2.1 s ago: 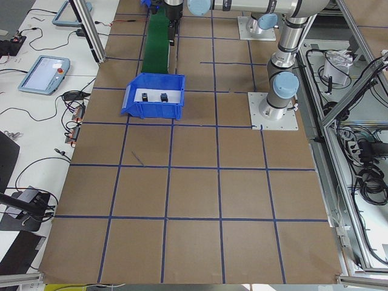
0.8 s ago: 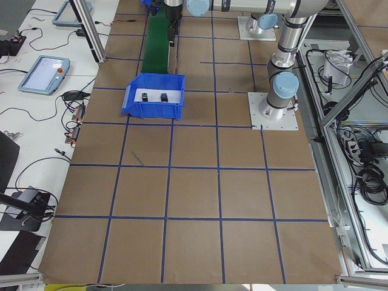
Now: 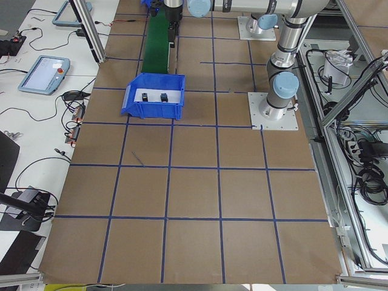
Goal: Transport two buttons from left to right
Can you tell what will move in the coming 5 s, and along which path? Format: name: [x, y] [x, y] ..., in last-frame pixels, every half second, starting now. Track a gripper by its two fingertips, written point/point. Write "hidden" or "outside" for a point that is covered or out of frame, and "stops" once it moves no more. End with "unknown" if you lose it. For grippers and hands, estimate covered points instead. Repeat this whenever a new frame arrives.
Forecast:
yellow push button: [164, 98] [164, 98] [164, 98] [164, 98] [164, 98] [164, 98] [163, 98] [160, 92] [155, 83] [153, 71] [152, 58]
robot's left gripper: [173, 48]/[176, 37] [172, 51]/[175, 39] [166, 67]/[173, 55] [153, 83]/[164, 72] [151, 94]/[164, 85] [155, 101]/[166, 92] [158, 103]/[168, 95] [157, 99]/[163, 94] [151, 84]/[156, 79] [147, 63]/[149, 57] [148, 60]/[147, 54]

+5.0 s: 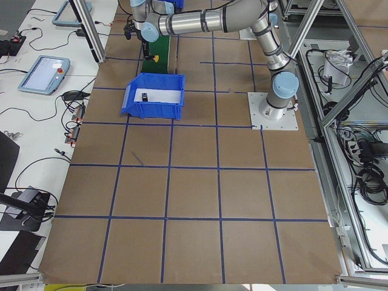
yellow push button: [152, 58] [154, 60] [155, 61] hidden hidden hidden hidden hidden hidden hidden [157, 49]
red push button: [145, 97] [145, 97] [145, 97] [145, 97] [145, 97] [145, 97] [146, 97] [147, 96] [148, 87] [150, 74] [152, 61]
robot's left gripper: [148, 60]/[147, 55] [152, 63]/[151, 58] [154, 62]/[152, 54] [149, 62]/[152, 51] [139, 78]/[149, 68] [133, 90]/[148, 84] [138, 98]/[153, 93] [144, 99]/[151, 97] [142, 88]/[147, 85] [148, 70]/[150, 66] [149, 64]/[150, 60]

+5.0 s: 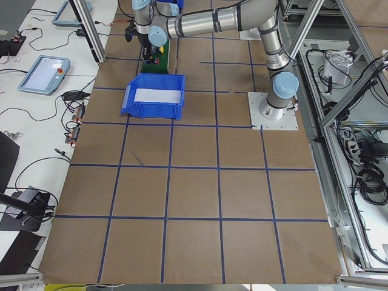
yellow push button: [157, 49] [157, 48] [158, 47] [158, 46] [158, 44] [158, 43] [158, 42] [158, 40] [158, 39] stops
robot's left gripper: [149, 64]/[150, 60] [149, 70]/[149, 66] [149, 63]/[151, 53] [165, 40]/[167, 29] [175, 46]/[177, 34] stops
robot's right gripper: [176, 6]/outside [176, 6]/outside [176, 6]/outside [176, 6]/outside [175, 6]/outside [174, 6]/outside [174, 7]/outside [174, 8]/outside [173, 7]/outside [169, 12]/[170, 4] [158, 25]/[160, 17]

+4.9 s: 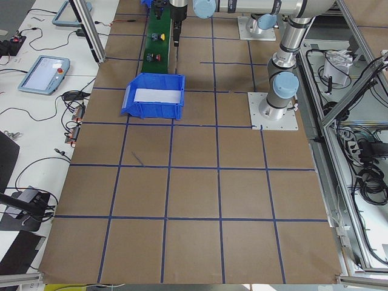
red push button: [153, 58] [153, 56] [154, 55] [154, 53] [154, 52] [154, 51] [154, 50] [155, 48] [155, 47] stops
robot's right gripper: [160, 22]/[161, 13] [159, 32]/[160, 24] [158, 34]/[160, 26] [158, 36]/[159, 29] [157, 36]/[158, 30] [155, 35]/[156, 31] [154, 28]/[155, 24] [151, 5]/[152, 2] outside outside outside

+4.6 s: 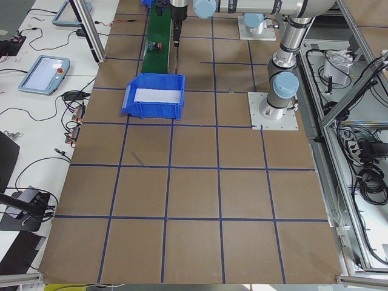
red push button: [155, 45] [155, 44] [155, 44] [155, 42] [155, 41] [156, 40] [156, 39] [156, 38] [156, 36] stops
robot's right gripper: outside outside outside outside outside outside outside [148, 0]/outside [149, 9]/[147, 0] [150, 20]/[150, 12] [148, 33]/[148, 24]

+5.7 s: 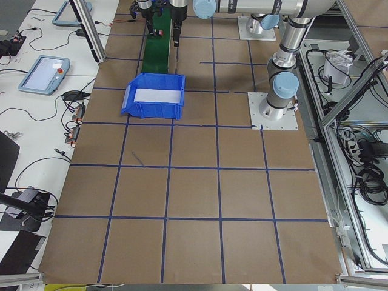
red push button: [156, 33] [157, 26] [157, 20] hidden hidden hidden hidden hidden hidden hidden hidden
robot's right gripper: [153, 38]/[153, 29] [154, 33]/[154, 28] [153, 17]/[153, 13] outside outside outside outside outside outside outside outside

